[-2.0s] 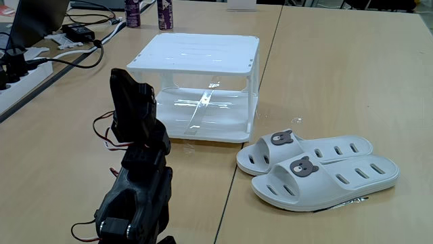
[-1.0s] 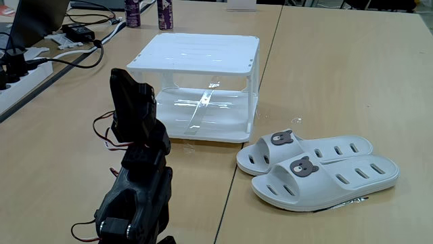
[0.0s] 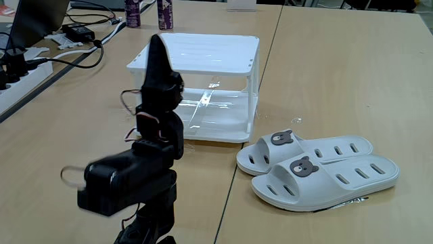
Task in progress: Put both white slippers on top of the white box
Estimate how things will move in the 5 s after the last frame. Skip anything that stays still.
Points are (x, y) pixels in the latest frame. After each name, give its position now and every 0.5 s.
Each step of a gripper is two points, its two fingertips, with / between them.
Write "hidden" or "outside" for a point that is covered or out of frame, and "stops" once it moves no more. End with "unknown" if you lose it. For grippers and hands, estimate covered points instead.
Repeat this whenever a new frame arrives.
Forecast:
white bear slipper: (304, 152) (304, 152) (304, 152) (304, 152) (306, 152) (310, 151) (315, 150) (320, 148) (328, 108) (311, 38) (189, 5)
gripper: (159, 35)/(159, 35) (210, 99)/(210, 99) (219, 134)/(219, 134) (252, 146)/(251, 147) (265, 132)/(264, 139) (286, 126)/(283, 139) (299, 127)/(295, 139) (313, 125)/(310, 137) (318, 108)/(318, 109) outside outside

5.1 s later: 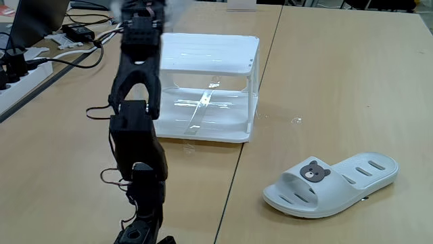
white bear slipper: (153, 4) (124, 11) (150, 22) (162, 42) stops
gripper: outside outside (151, 2)/(151, 3) (160, 20)/(160, 20) (160, 19)/(158, 36) (160, 21)/(156, 41) (153, 15)/(150, 38) (152, 23)/(152, 23) (169, 93)/(169, 93) (221, 143)/(221, 143) (283, 179)/(283, 179)

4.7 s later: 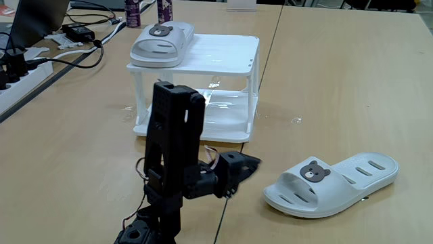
white bear slipper: (330, 186) (330, 186) (330, 186) (331, 185) (331, 184) (331, 183) (347, 91) (327, 20) (260, 21) (207, 11) (197, 20)
gripper: (261, 163)/(261, 163) (283, 179)/(282, 180) (291, 171)/(286, 183) (311, 161)/(308, 172) (325, 157)/(323, 167) (328, 161)/(328, 162) (362, 64)/(362, 65) outside outside outside outside

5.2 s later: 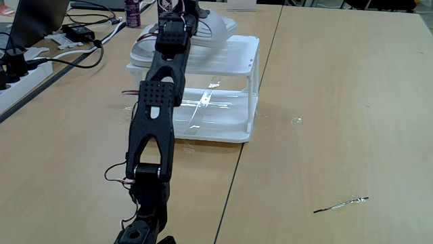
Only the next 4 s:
white bear slipper: (204, 28) (213, 37) (214, 41) (214, 44) stops
gripper: (194, 4)/(194, 4) (205, 10)/(205, 10) (206, 9)/(203, 27) (204, 26)/(200, 44) (196, 27)/(191, 46) outside outside (138, 31)/(138, 31) (119, 75)/(119, 75)

